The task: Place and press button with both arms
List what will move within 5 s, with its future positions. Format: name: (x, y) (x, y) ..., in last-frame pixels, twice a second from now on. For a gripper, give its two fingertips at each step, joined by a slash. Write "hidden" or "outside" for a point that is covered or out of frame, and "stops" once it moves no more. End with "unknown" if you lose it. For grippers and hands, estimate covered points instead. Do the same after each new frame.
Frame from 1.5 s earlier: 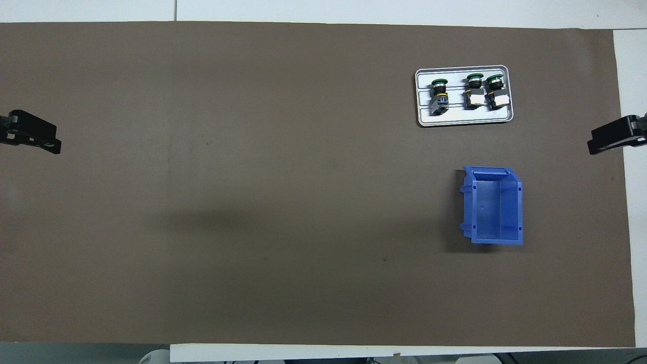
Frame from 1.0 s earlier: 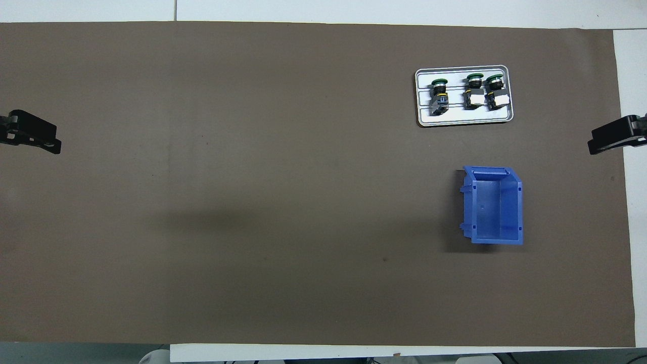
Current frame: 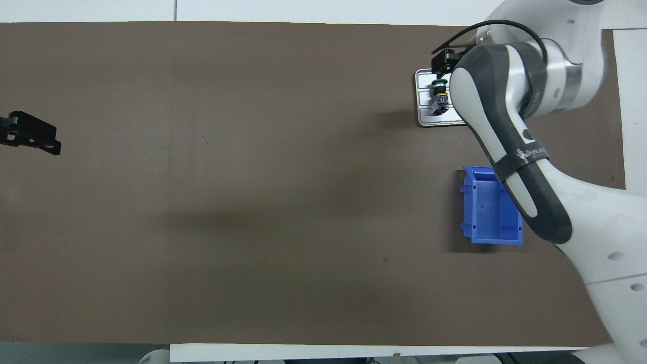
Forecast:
green push button: (439, 97) hidden hidden hidden hidden hidden hidden hidden hidden hidden (298, 192)
robot's left gripper: (52, 148)/outside (53, 150)/outside (53, 150)/outside (53, 150)/outside (54, 150)/outside (54, 150)/outside (54, 151)/outside (57, 151)/outside (65, 152)/(6, 156) stops
robot's right gripper: (479, 74)/(438, 74) (455, 88)/(423, 87) (451, 99)/(423, 98) (443, 103)/(431, 103) (448, 99)/(434, 99) (389, 131)/(375, 127) (314, 173)/(304, 163) (287, 181)/(286, 168) (291, 191)/(292, 179) (293, 201)/(293, 184) (311, 192)/(306, 154)

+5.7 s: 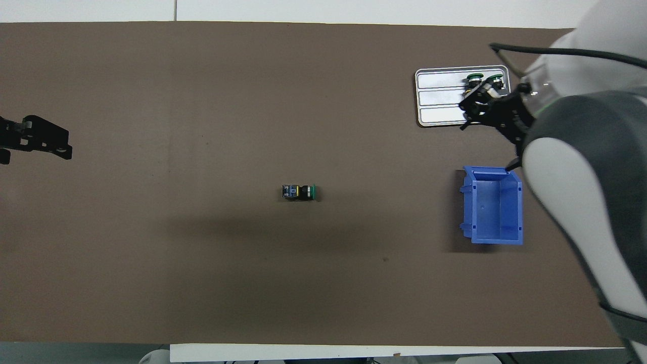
robot's left gripper: (64, 153)/(5, 157) (75, 157)/(17, 167) (130, 158)/(79, 181) (202, 161)/(169, 198) (266, 164)/(249, 203) (295, 171)/(289, 208) (304, 174)/(301, 209) (305, 177)/(304, 208) (304, 179)/(304, 205) (302, 183)/(303, 199) (303, 183)/(303, 195)
robot's right gripper: (504, 165)/(464, 128) (627, 169)/(571, 149) (636, 156)/(580, 155) (644, 162)/(588, 161) (639, 163)/(583, 163) stops

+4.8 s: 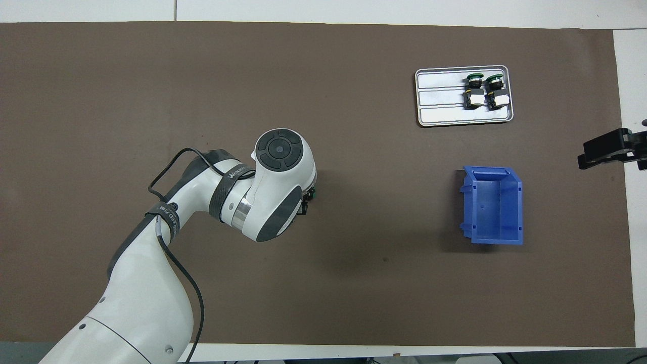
green push button: hidden (297, 180) (310, 185) (316, 186) (312, 180) (306, 174) (300, 177) (297, 178) (298, 180) (300, 182) (300, 186)
robot's left gripper: (302, 184)/(303, 196) (299, 173)/(299, 185) (311, 177)/(310, 190) (316, 177)/(313, 190) (311, 169)/(309, 182) (306, 166)/(305, 179) (300, 169)/(300, 183) (299, 170)/(299, 184) (299, 171)/(299, 184) (302, 176)/(302, 189) (302, 178)/(303, 191)

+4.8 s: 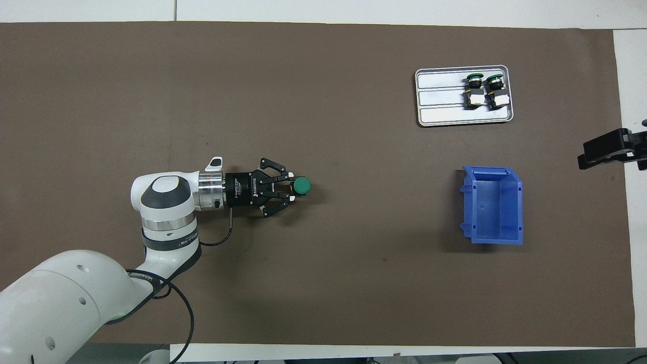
robot's left gripper: (302, 178)/(303, 190) (301, 177)/(302, 193) (299, 171)/(301, 196) (299, 171)/(302, 199) (298, 171)/(301, 199) (291, 164)/(295, 194) (300, 179)/(301, 197) (294, 180)/(293, 185) (302, 182)/(302, 184) stops

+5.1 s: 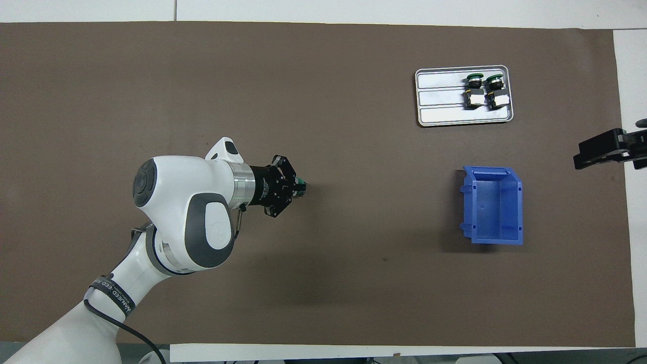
robot's left gripper: (301, 184)/(301, 185) (301, 185)/(301, 186) (299, 179)/(299, 179) (275, 168)/(274, 169) (190, 146)/(187, 152) (134, 144)/(110, 168) (90, 169)/(41, 189) (28, 160)/outside (34, 158)/outside (44, 155)/outside (48, 155)/outside
robot's right gripper: (634, 163)/(579, 163) (634, 163)/(579, 163) (633, 163)/(578, 163) (553, 146)/(500, 149) (430, 141)/(381, 138) (307, 158)/(265, 154) (316, 172)/(279, 170) (315, 186)/(281, 185) (303, 183)/(287, 182) (371, 147)/(352, 149) (514, 149)/(496, 158)

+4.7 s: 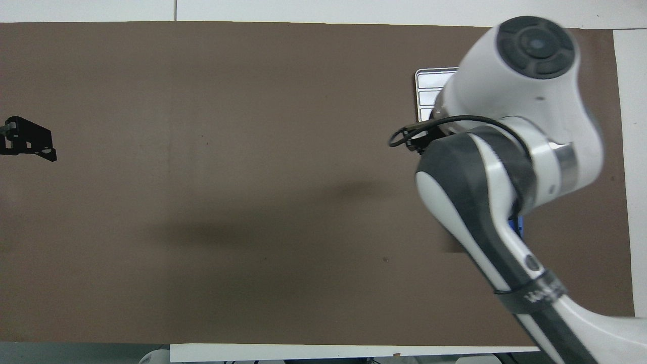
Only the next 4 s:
green push button: hidden hidden hidden (504, 186) (498, 189) (493, 193) stops
robot's right gripper: (439, 143)/(419, 147) (536, 154)/(520, 164) (512, 177)/(503, 190) (496, 184)/(489, 198) (486, 190)/(481, 205) (490, 183)/(481, 208) (517, 154)/(501, 190) (586, 125)/(545, 154) (634, 127)/(577, 138)

